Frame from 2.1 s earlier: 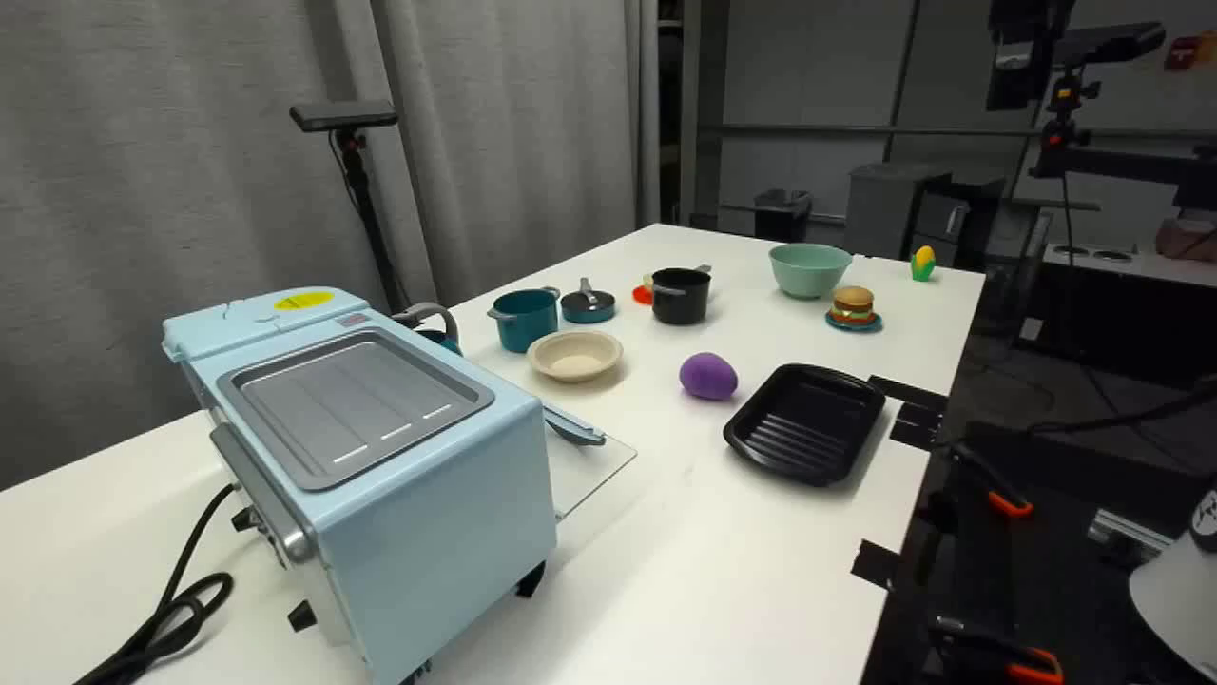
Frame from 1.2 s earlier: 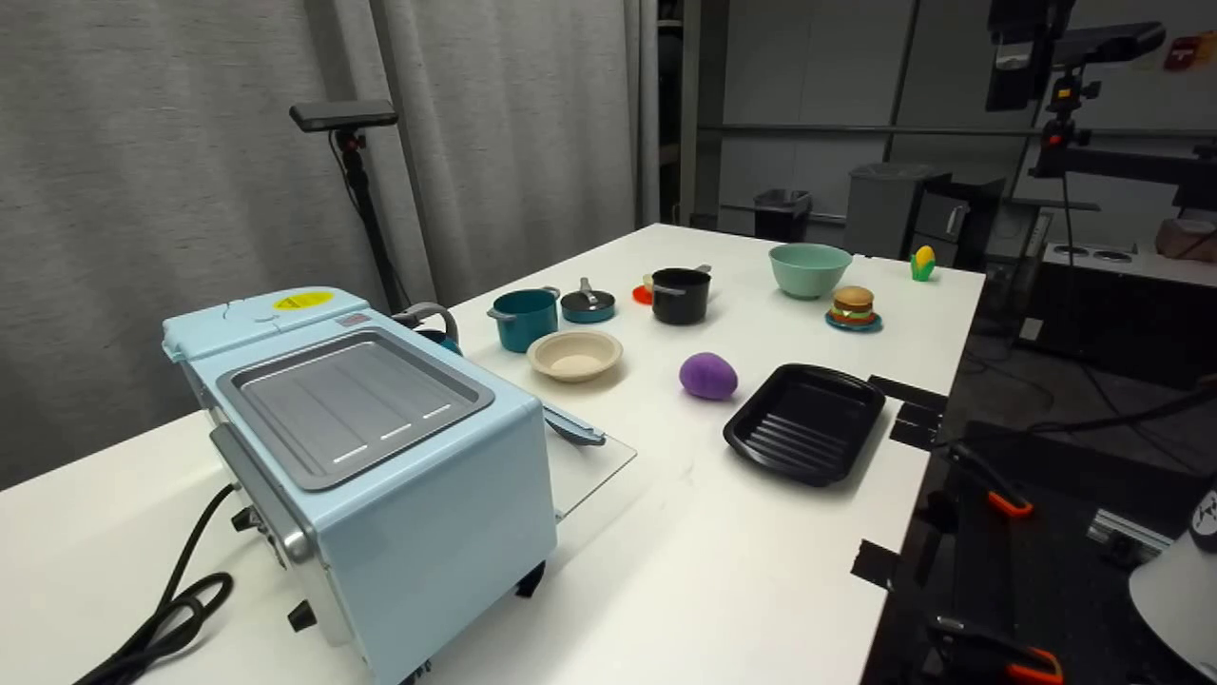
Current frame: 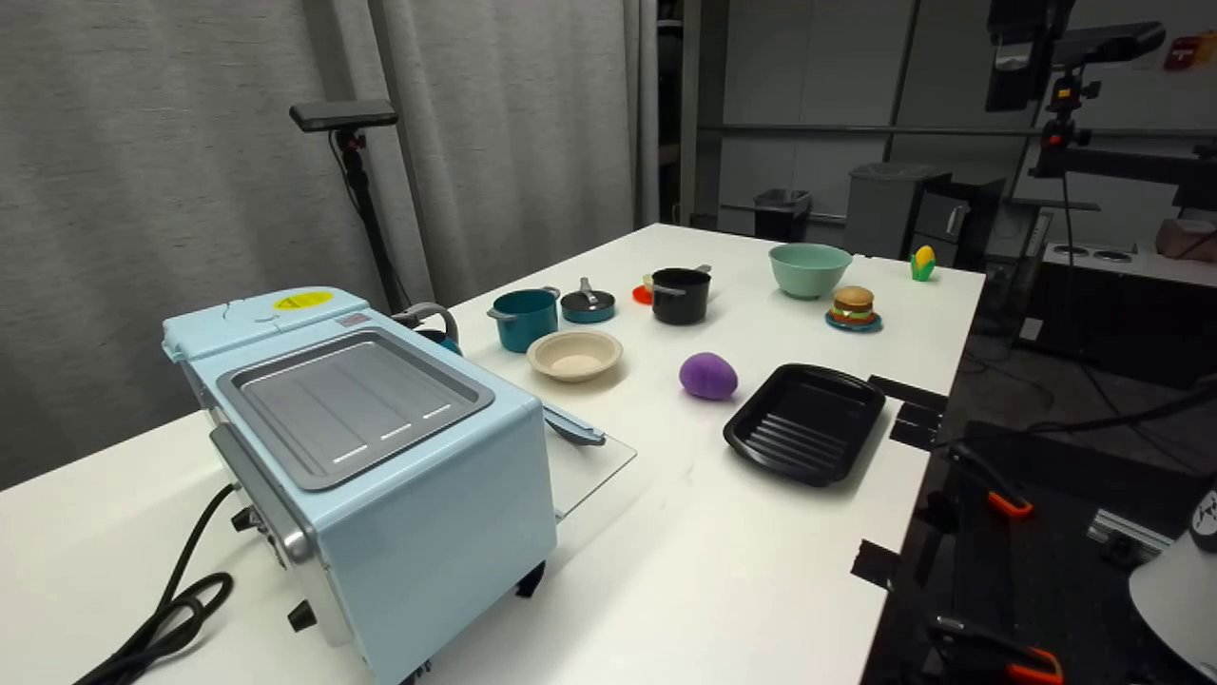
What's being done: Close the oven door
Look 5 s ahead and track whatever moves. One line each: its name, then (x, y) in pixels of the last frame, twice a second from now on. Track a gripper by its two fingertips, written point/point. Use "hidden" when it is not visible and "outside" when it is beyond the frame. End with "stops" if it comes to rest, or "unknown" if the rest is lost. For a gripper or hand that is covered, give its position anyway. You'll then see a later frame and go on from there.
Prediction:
gripper: (1022, 97)/(1002, 109) (1021, 99)/(1001, 110) (1008, 94)/(986, 107) (1008, 94)/(986, 108) (1007, 95)/(985, 109) (1020, 100)/(1000, 116) (964, 75)/(928, 100) (998, 93)/(954, 122) (1019, 97)/(977, 129) (1020, 102)/(979, 133) (1034, 110)/(993, 142)

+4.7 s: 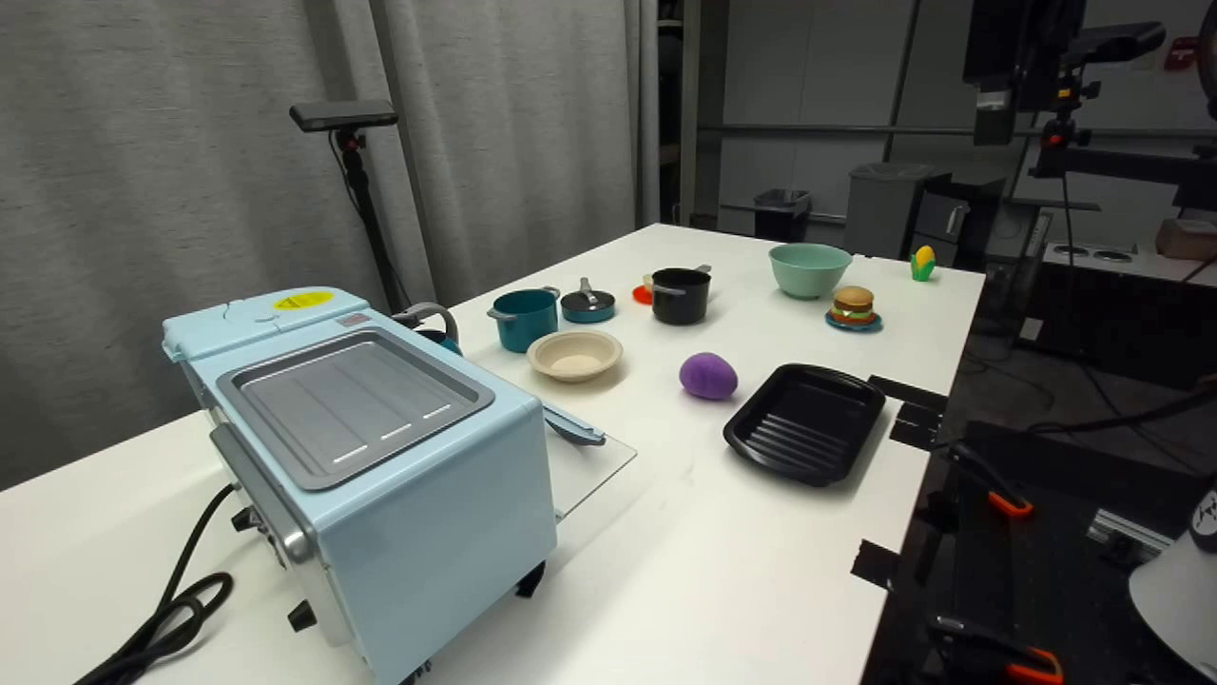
gripper: (1031, 107)/(990, 139) (1035, 109)/(991, 142) (1044, 105)/(981, 143) (985, 71)/(911, 111) (966, 80)/(891, 117) (955, 75)/(889, 108) (877, 71)/(820, 91) (826, 138)/(768, 165) (798, 174)/(738, 202) (797, 175)/(736, 203) (759, 213)/(703, 240)

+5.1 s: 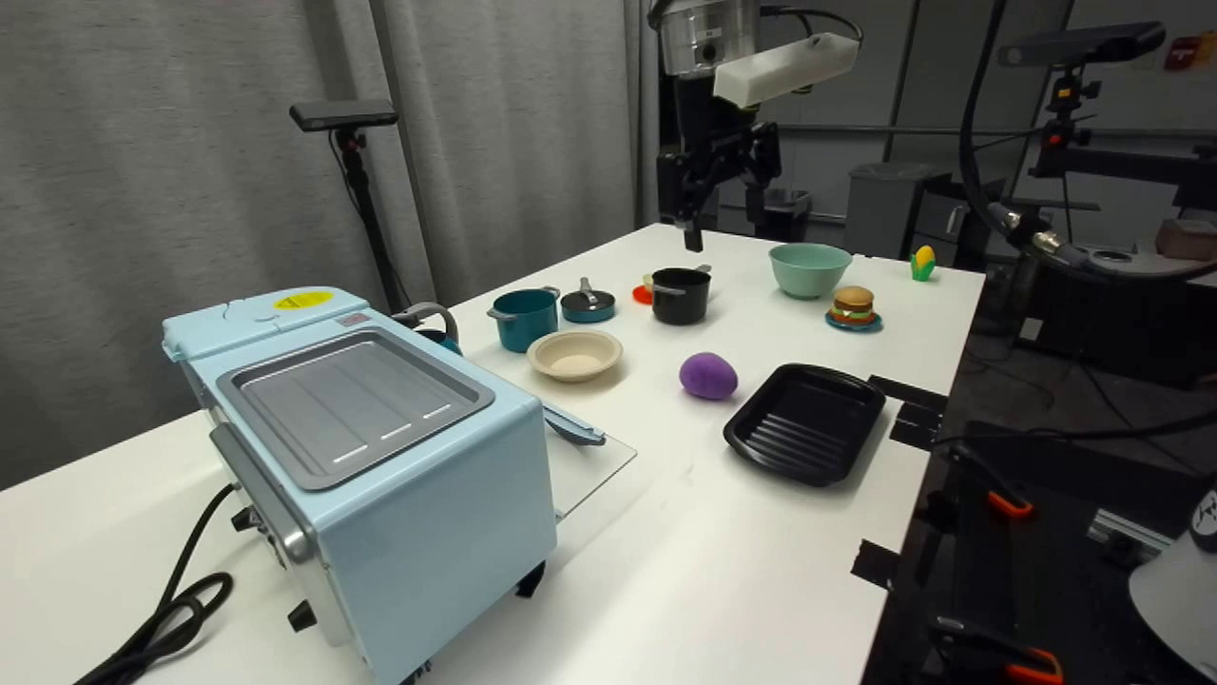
glass oven door with blue handle: (530, 443) (530, 443) (530, 443) (530, 443) (530, 443) (530, 443) (530, 443) (530, 442) (529, 436) (524, 424) (509, 413)
gripper: (753, 219)/(697, 246) (720, 276)/(667, 300) (699, 325)/(650, 352) (697, 336)/(648, 365) (695, 348)/(647, 376) (680, 381)/(633, 410) (675, 407)/(630, 438) (662, 414)/(612, 442) (660, 412)/(610, 436) (647, 385)/(597, 406) (615, 377)/(559, 393)

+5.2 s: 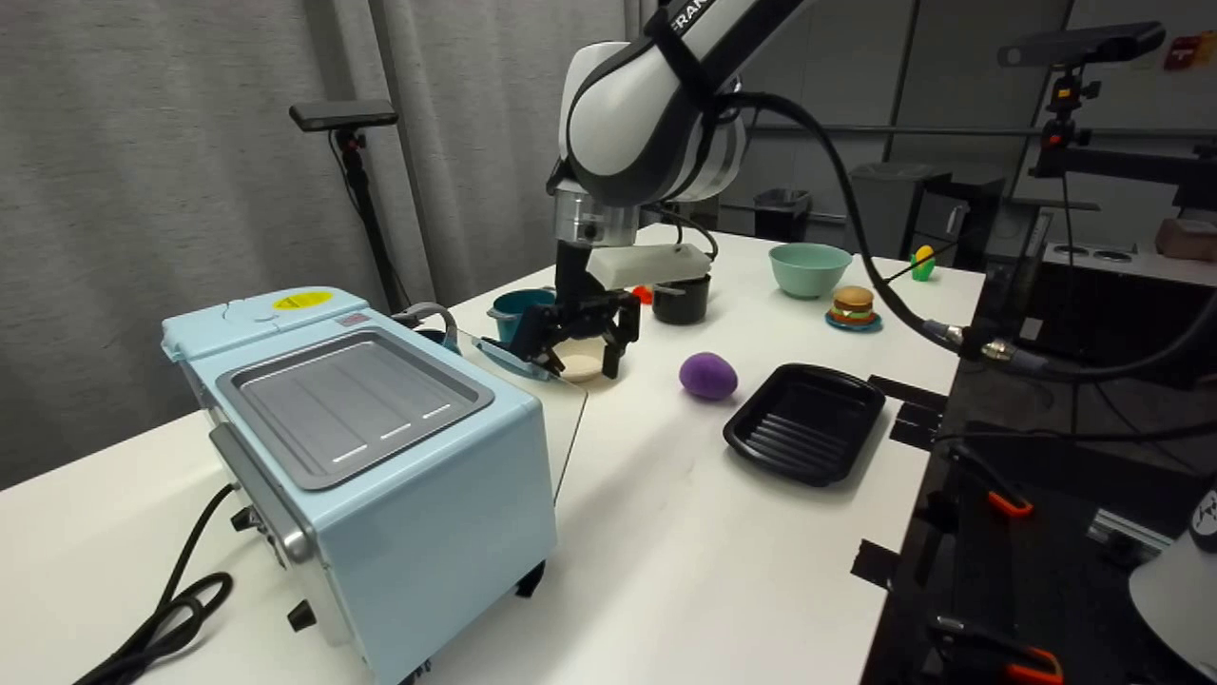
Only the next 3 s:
gripper: (607, 374)/(550, 390) (577, 361)/(517, 372) (558, 340)/(496, 348) (547, 299)/(484, 303) (546, 261)/(482, 260) stops

